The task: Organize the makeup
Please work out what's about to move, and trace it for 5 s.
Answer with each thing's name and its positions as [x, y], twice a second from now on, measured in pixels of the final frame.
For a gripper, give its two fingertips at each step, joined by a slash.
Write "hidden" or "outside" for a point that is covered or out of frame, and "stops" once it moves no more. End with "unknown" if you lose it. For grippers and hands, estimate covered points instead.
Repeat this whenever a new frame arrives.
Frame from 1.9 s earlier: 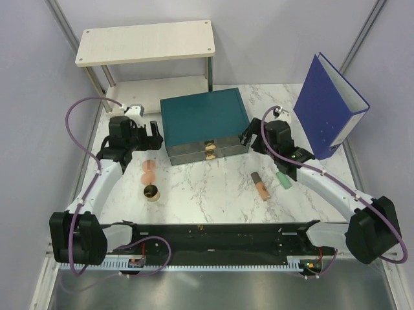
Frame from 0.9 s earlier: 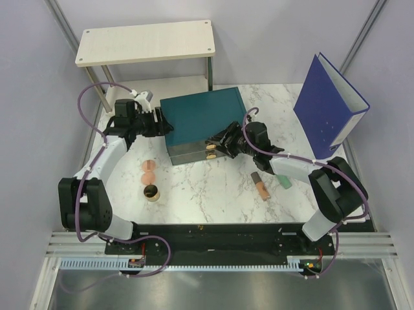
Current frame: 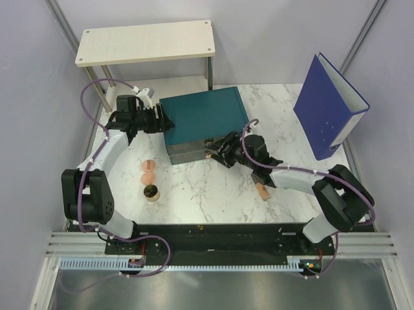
clear upper drawer with gold handle: [206, 130] [206, 130] [206, 130] [207, 129] [207, 129] [211, 131] [215, 138] [217, 142] stops
robot's right gripper: [206, 147]/[212, 155] [209, 149]/[212, 156] [206, 147]/[209, 155] [205, 142]/[208, 150] [207, 142]/[208, 146] [211, 143]/[212, 147] [217, 155]/[219, 160] [226, 170]/[226, 170] [225, 149]/[227, 152] [222, 130]/[222, 130] [227, 141]/[227, 141]

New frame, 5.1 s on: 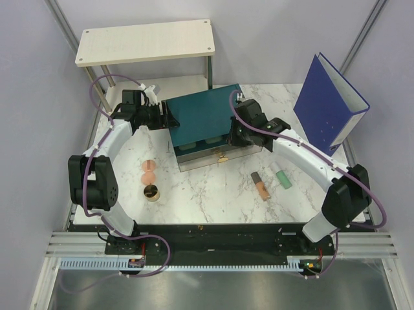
green tube with white cap: [281, 176] [281, 176] [281, 176] [281, 176] [281, 176] [282, 174] [285, 161] [286, 137] [272, 125] hidden hidden
robot's right gripper: [228, 142]/[228, 142] [231, 149]/[231, 149] [249, 120]/[267, 121] [277, 156]/[298, 158] [275, 180]/[295, 183] [276, 175]/[293, 179] [280, 177]/[285, 178] [286, 129]/[292, 130] [260, 120]/[266, 117] [223, 131]/[227, 125] [214, 147]/[216, 140]

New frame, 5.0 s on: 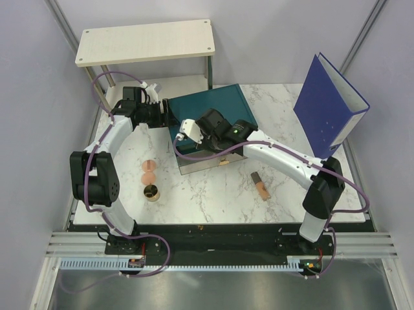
green tube with white cap: hidden hidden [214, 143] [214, 143] [214, 143] [214, 145] [212, 154] [212, 157] [212, 157] [212, 158] [213, 161]
beige foundation tube with dark cap: [261, 186] [261, 186] [261, 186] [261, 186] [261, 186] [262, 185] hidden hidden [230, 130] [217, 140] [209, 149]
robot's right gripper: [214, 147]/[216, 140] [215, 148]/[218, 137] [234, 126]/[251, 114] [254, 175]/[273, 171] [253, 188]/[270, 186] [262, 191]/[265, 191] [268, 183]/[274, 183] [267, 139]/[274, 136] [240, 134]/[244, 128] [222, 148]/[223, 141] [215, 150]/[218, 138]

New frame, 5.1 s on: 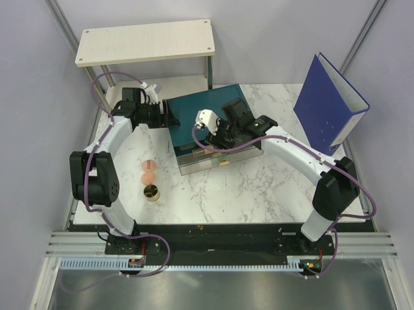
clear upper drawer with gold handle: [219, 146] [219, 146] [219, 146] [218, 145] [216, 137] [213, 129] stops
green tube with white cap: [213, 162] [213, 162] [213, 162] [213, 161] [210, 152] hidden hidden hidden hidden hidden hidden
robot's right gripper: [215, 148]/[218, 136] [220, 127]/[221, 126] [231, 160]/[238, 155] [233, 172]/[253, 164] [220, 158]/[239, 150] [213, 149]/[231, 141] [232, 150]/[251, 150] [232, 156]/[240, 169] [225, 148]/[226, 159] [218, 151]/[218, 161] [216, 149]/[217, 158]

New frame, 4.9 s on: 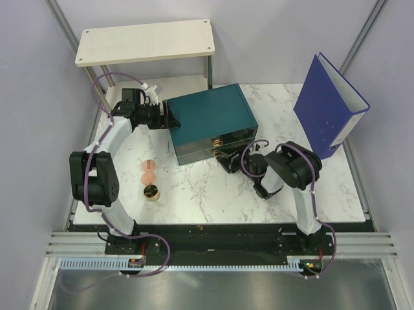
clear lower drawer with gold handle: [213, 140] [213, 140] [213, 140] [214, 140] [215, 144] [218, 152] [222, 161] stops
robot's left gripper: [169, 126]/[180, 126] [169, 127]/[180, 126] [169, 127]/[180, 127] [169, 127]/[180, 127] [169, 127]/[180, 127] [170, 128]/[181, 127] [170, 128]/[181, 127] [166, 128]/[178, 128] [146, 131]/[165, 130] [139, 171]/[160, 167] [142, 187]/[162, 180]
robot's right gripper: [217, 149]/[217, 158] [216, 152]/[217, 159] [216, 152]/[216, 156] [216, 153]/[217, 157] [218, 157]/[219, 160] [224, 166]/[224, 168] [231, 174]/[231, 175] [237, 152]/[237, 152] [225, 113]/[230, 114] [225, 106]/[245, 106] [232, 101]/[252, 101]

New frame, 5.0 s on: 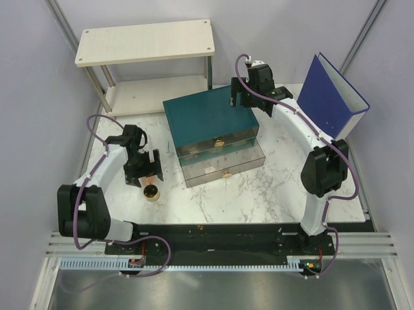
teal drawer organizer: [213, 123] [213, 123] [213, 123] [213, 123] [214, 123] [215, 123] [217, 122] [221, 121] stops
clear upper drawer with gold handle: [214, 129] [214, 129] [214, 129] [214, 129] [215, 128] [217, 128] [219, 127] [224, 126] stops
clear lower drawer with gold handle: [222, 161] [222, 161] [222, 161] [222, 161] [223, 161] [225, 161] [226, 161] [233, 159] stops
small jar with shiny gold lid: [151, 193] [153, 193] [156, 192] [157, 167] [168, 158] [177, 160] [187, 161] [193, 164] [197, 162] [203, 167] [204, 170]
robot's left gripper: [142, 185]/[162, 179] [146, 194]/[164, 188] [152, 195]/[165, 192] [151, 171]/[164, 168] [173, 163]/[186, 163] [180, 163]/[192, 164] [184, 163]/[196, 164] [190, 166]/[202, 170] [194, 160]/[205, 165] [199, 166]/[210, 173] [198, 166]/[210, 175]
robot's right gripper: [232, 101]/[252, 101] [233, 100]/[254, 101] [236, 103]/[256, 104] [237, 104]/[257, 105] [237, 104]/[257, 105] [238, 107]/[258, 108] [239, 107]/[259, 108] [241, 105]/[261, 106] [241, 106]/[262, 107] stops

